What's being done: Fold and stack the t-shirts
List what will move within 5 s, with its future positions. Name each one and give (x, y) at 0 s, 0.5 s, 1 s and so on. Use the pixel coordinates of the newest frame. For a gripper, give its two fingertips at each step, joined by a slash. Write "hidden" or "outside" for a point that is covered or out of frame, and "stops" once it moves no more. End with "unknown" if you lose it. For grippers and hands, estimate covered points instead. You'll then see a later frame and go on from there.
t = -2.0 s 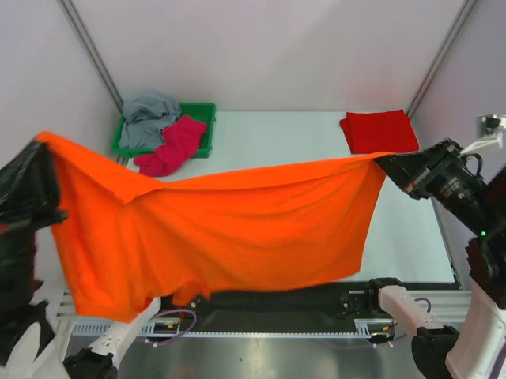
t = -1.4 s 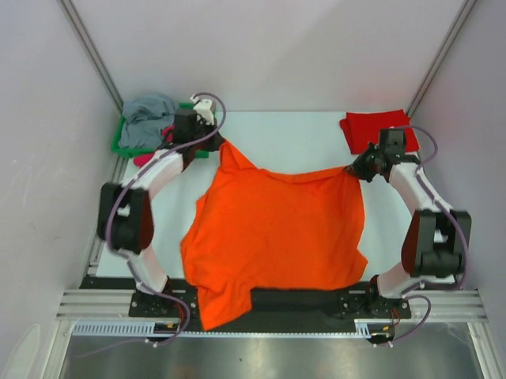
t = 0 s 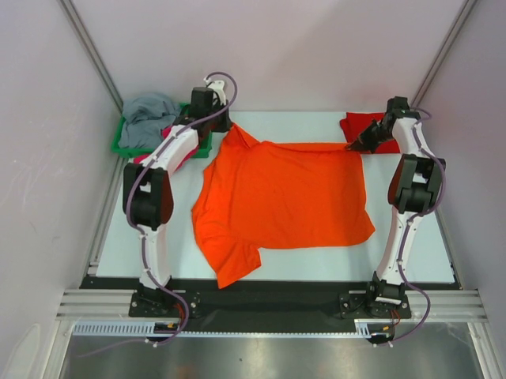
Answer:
orange t-shirt: (277, 198) (277, 197) (266, 196) (239, 195) (245, 205) (276, 226) (281, 189) (258, 190) (247, 206) (262, 236) (279, 219)
robot's left gripper: (232, 125)/(232, 125) (229, 131)/(229, 131) (200, 103)/(200, 103) (103, 133)/(103, 133) (117, 111)/(117, 111) (225, 146)/(225, 146) (225, 93)/(225, 93) (137, 69)/(137, 69) (42, 149)/(42, 149) (201, 118)/(201, 118) (226, 125)/(226, 125)
robot's right gripper: (348, 149)/(348, 149) (352, 154)/(352, 154) (358, 140)/(358, 140) (380, 147)/(380, 147) (375, 149)/(375, 149) (359, 178)/(359, 178) (356, 144)/(356, 144) (388, 128)/(388, 128) (404, 169)/(404, 169) (362, 158)/(362, 158) (345, 165)/(345, 165)

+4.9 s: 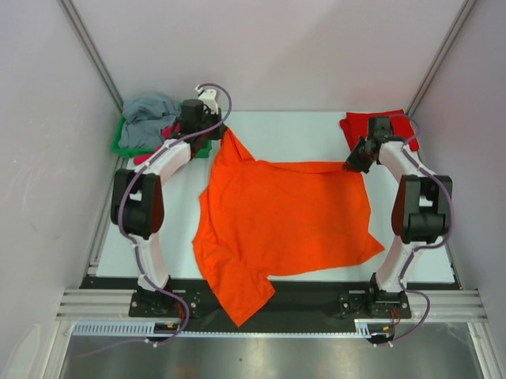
orange t-shirt: (279, 221) (281, 208) (281, 208) (281, 208) (276, 192) (262, 150) (237, 147) (245, 199) (264, 207) (279, 210) (279, 205)
robot's left gripper: (226, 128)/(226, 128) (224, 116)/(224, 116) (221, 124)/(221, 124) (221, 138)/(221, 138) (199, 106)/(199, 106) (148, 75)/(148, 75) (35, 120)/(35, 120) (124, 79)/(124, 79) (208, 138)/(208, 138) (216, 115)/(216, 115) (219, 125)/(219, 125)
robot's right gripper: (345, 169)/(345, 169) (350, 146)/(350, 146) (351, 152)/(351, 152) (355, 153)/(355, 153) (355, 135)/(355, 135) (374, 87)/(374, 87) (392, 88)/(392, 88) (364, 107)/(364, 107) (343, 159)/(343, 159) (342, 142)/(342, 142) (347, 143)/(347, 143)

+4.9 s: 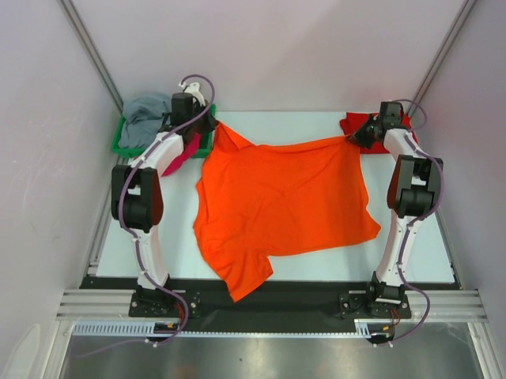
orange t-shirt: (279, 205) (279, 206) (279, 210) (279, 213) stops
robot's left gripper: (218, 123)/(218, 123) (226, 134)/(226, 134) (218, 156)/(218, 156) (215, 162)/(215, 162) (214, 179)/(214, 179) (211, 182)/(211, 182) (211, 192)/(211, 192) (211, 199)/(211, 199) (211, 200)/(213, 200) (195, 189)/(208, 185) (201, 165)/(211, 159)
robot's right gripper: (348, 140)/(348, 140) (348, 141)/(348, 141) (350, 157)/(350, 157) (359, 166)/(359, 166) (358, 170)/(358, 170) (355, 167)/(355, 167) (352, 174)/(352, 174) (352, 175)/(352, 175) (353, 176)/(353, 176) (355, 164)/(366, 171) (354, 142)/(365, 148)

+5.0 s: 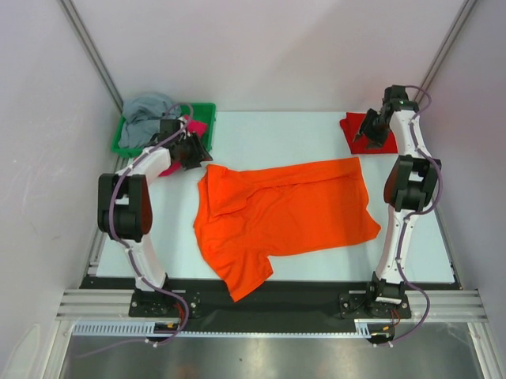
robot's left gripper: (201, 165)/(211, 159) (202, 171)/(211, 161) (206, 171)/(210, 166) (209, 167)/(209, 167) (208, 169)/(208, 169) (207, 167)/(207, 167) (201, 168)/(201, 168) (188, 177)/(197, 170) (184, 175)/(191, 169) (216, 198)/(225, 192) (222, 193)/(231, 189)
robot's right gripper: (354, 142)/(365, 148) (353, 144)/(364, 150) (349, 147)/(361, 154) (350, 151)/(361, 157) (351, 158)/(357, 161) (351, 159)/(358, 162) (357, 162)/(357, 162) (357, 161)/(357, 161) (360, 151)/(372, 156) (353, 168)/(363, 173) (285, 172)/(292, 176)

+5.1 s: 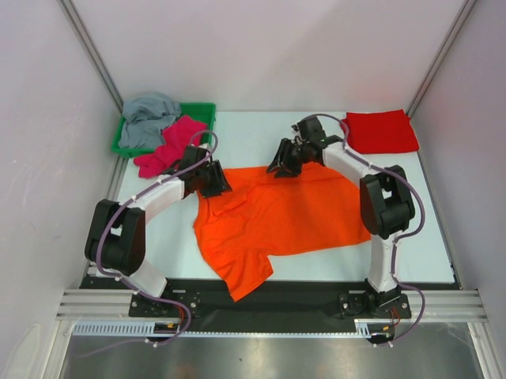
robot's left gripper: (222, 193)/(231, 190) (218, 201)/(223, 199) (217, 203)/(222, 201) stops
robot's right gripper: (268, 172)/(275, 176) (244, 192)/(250, 195) (244, 197)/(250, 200) (236, 189)/(239, 191) (237, 186)/(242, 189) (252, 194)/(252, 195) (250, 199)/(250, 199) (244, 198)/(248, 200) (241, 195)/(246, 198) (240, 194)/(240, 195) (254, 203)/(254, 203)

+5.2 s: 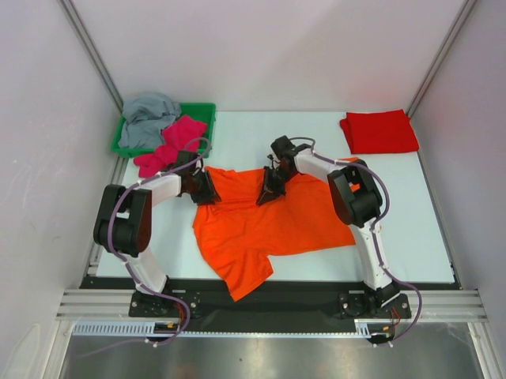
robot's left gripper: (214, 202)/(219, 200) (204, 198)/(213, 194) (214, 169)/(216, 168) (208, 181)/(211, 178) (193, 180)/(201, 174) (205, 174)/(212, 170) (211, 192)/(221, 187) (212, 198)/(220, 193) (204, 210)/(217, 203) (221, 261)/(234, 259) (221, 293)/(235, 291)
robot's right gripper: (258, 205)/(258, 205) (264, 198)/(267, 199) (278, 171)/(280, 172) (294, 171)/(296, 171) (306, 163)/(313, 165) (352, 170)/(359, 173) (349, 182)/(356, 186) (352, 177)/(358, 180) (358, 179)/(372, 185) (338, 197)/(358, 202) (338, 204)/(357, 209)

